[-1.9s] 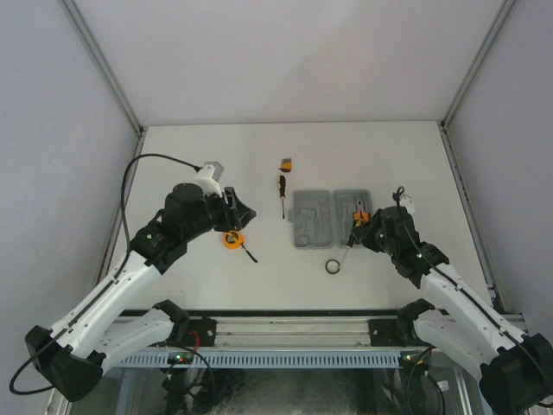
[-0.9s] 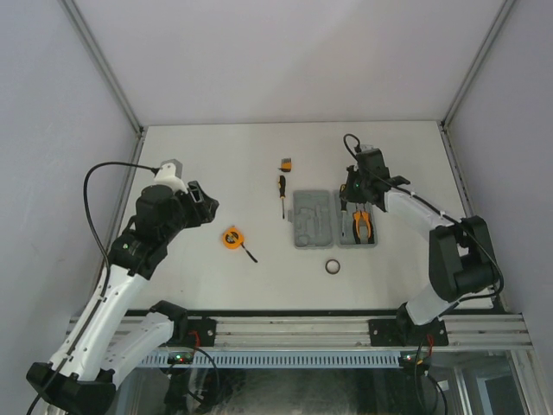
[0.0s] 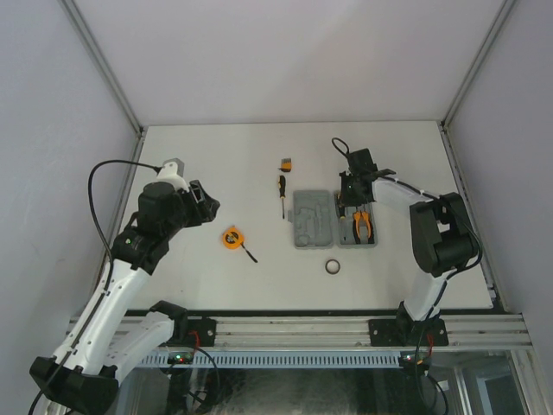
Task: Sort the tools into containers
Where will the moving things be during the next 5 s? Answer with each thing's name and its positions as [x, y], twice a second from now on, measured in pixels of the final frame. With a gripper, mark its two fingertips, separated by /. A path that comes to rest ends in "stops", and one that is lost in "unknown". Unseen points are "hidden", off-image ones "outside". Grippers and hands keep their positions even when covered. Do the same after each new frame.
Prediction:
robot's right gripper: [343, 204]/[344, 204] [342, 203]/[343, 203] [340, 202]/[344, 202] [338, 201]/[347, 202] [341, 197]/[346, 197] [341, 197]/[343, 198] [339, 204]/[341, 204] [338, 208]/[340, 208] [338, 210]/[340, 210] [340, 216]/[341, 216] [340, 209]/[342, 209]

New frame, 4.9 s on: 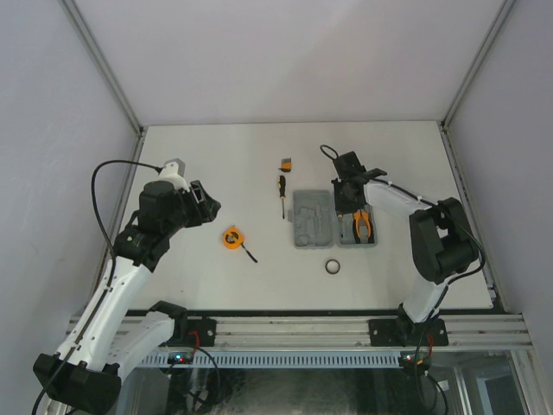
grey plastic tool case: [334, 219] [334, 219] [334, 218] [334, 218] [334, 218] [326, 221] [309, 236] [307, 238] [305, 240] stops
orange-handled pliers: [362, 222] [362, 222] [362, 222] [361, 221] [361, 220] [354, 222] [338, 234] [335, 236] [333, 238] stops
black and orange screwdriver: [340, 214] [340, 214] [340, 214] [340, 214] [339, 214] [331, 217] [315, 230] [312, 232] [310, 234] stops
black and orange screwdriver: [283, 196] [283, 196] [283, 196] [283, 196] [283, 196] [282, 196] [269, 195] stops
robot's left gripper: [203, 207]/[218, 204] [203, 207]/[218, 204] [203, 207]/[218, 204] [203, 207]/[218, 204] [202, 207]/[217, 204] [205, 211]/[220, 207] [223, 222]/[237, 218] [244, 236]/[259, 234] [251, 238]/[265, 236] [255, 239]/[267, 237] [262, 240]/[262, 240]
robot's right gripper: [340, 212]/[341, 212] [341, 207]/[343, 207] [340, 211]/[341, 211] [340, 210]/[340, 210] [339, 210]/[339, 210] [331, 214]/[331, 214] [316, 226]/[316, 226] [309, 232]/[309, 232] stops

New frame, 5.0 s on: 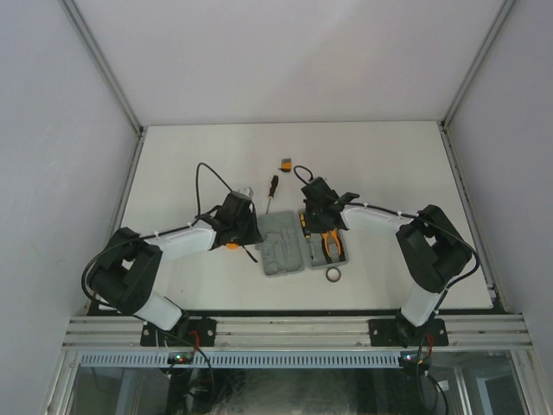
orange-handled pliers: [330, 241] [330, 242] [330, 243] [332, 249] [334, 255] stops
black and orange screwdriver: [307, 235] [307, 236] [307, 238] [309, 242] [311, 247] stops
black and orange screwdriver: [271, 195] [271, 195] [271, 195] [271, 195] [271, 195] [271, 195] [271, 195] [279, 190] [301, 176] [323, 162] [344, 197]
black tape roll: [333, 274] [333, 275] [333, 276] [333, 283] [333, 291] stops
robot's left gripper: [262, 240]/[262, 240] [261, 238]/[261, 238] [262, 238]/[262, 238] [257, 231]/[266, 231] [241, 214]/[253, 213] [197, 222]/[213, 218] [183, 230]/[200, 224] [180, 232]/[197, 225] [176, 228]/[194, 221] [162, 228]/[181, 219] [148, 229]/[168, 218]
robot's right gripper: [308, 233]/[308, 233] [309, 237]/[309, 237] [309, 237]/[309, 237] [311, 239]/[318, 238] [310, 220]/[324, 220] [280, 187]/[293, 188] [268, 184]/[280, 185] [268, 186]/[276, 187] [277, 184]/[281, 184] [320, 144]/[324, 145] [347, 185]/[351, 186]

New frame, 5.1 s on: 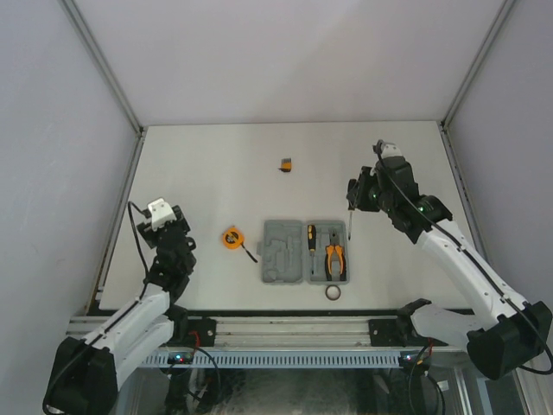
black and orange screwdriver: [351, 208] [352, 227] [353, 232] [354, 237] [356, 241] stops
robot's left gripper: [149, 223]/[168, 213] [137, 236]/[164, 219] [136, 248]/[164, 231] [139, 255]/[167, 240] [142, 250]/[170, 236] [144, 243]/[173, 229] [148, 241]/[178, 230] [146, 244]/[176, 233] [154, 241]/[185, 233] stops
robot's right gripper: [350, 196]/[354, 196] [349, 215]/[353, 215] [351, 221]/[355, 221] [349, 226]/[353, 226] [355, 231]/[359, 231] [351, 229]/[355, 229] [361, 233]/[365, 233] [363, 233]/[367, 233] [360, 233]/[364, 233] [347, 232]/[359, 234] [348, 236]/[368, 239]

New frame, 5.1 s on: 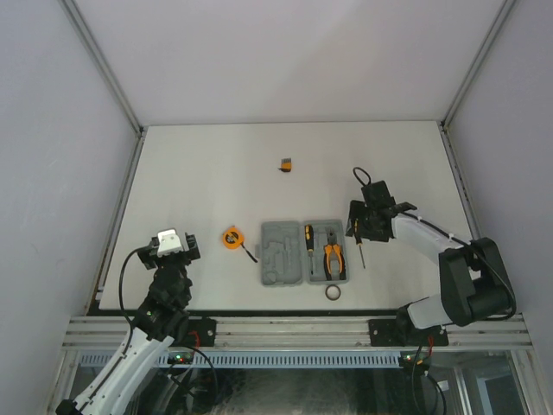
robot's right gripper: [349, 234]/[370, 238] [355, 226]/[372, 235] [349, 214]/[361, 230] [354, 220]/[362, 239] [352, 217]/[356, 237] [355, 214]/[358, 234] [356, 218]/[356, 237] [352, 219]/[351, 236] [354, 215]/[355, 232] [361, 214]/[366, 230] [365, 213]/[376, 227]

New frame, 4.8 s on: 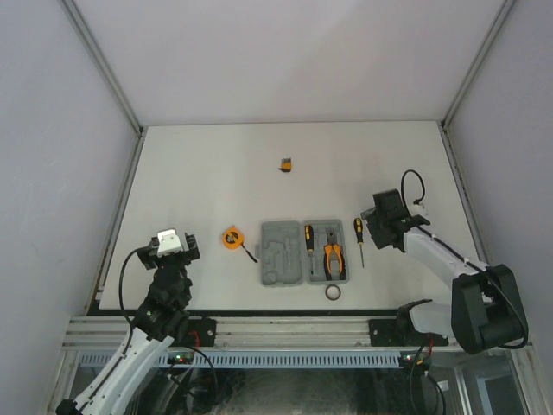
black and orange screwdriver: [360, 242] [360, 242] [355, 243] [359, 245] [361, 242] [358, 235] [342, 226] [320, 223] [304, 220] [302, 218] [300, 218]
robot's left gripper: [153, 241]/[184, 234] [153, 241]/[183, 234] [153, 241]/[183, 234] [153, 241]/[183, 233] [153, 237]/[185, 231] [157, 220]/[186, 211] [166, 201]/[195, 193] [220, 201]/[244, 203] [276, 229]/[292, 241] [293, 234]/[298, 238] [296, 233]/[296, 233]
robot's right gripper: [366, 218]/[374, 235] [358, 209]/[372, 217] [354, 225]/[365, 228] [360, 228]/[365, 229] [365, 224]/[370, 225] [363, 213]/[368, 215] [342, 207]/[346, 209] [321, 206]/[325, 209] [308, 194]/[312, 196] stops

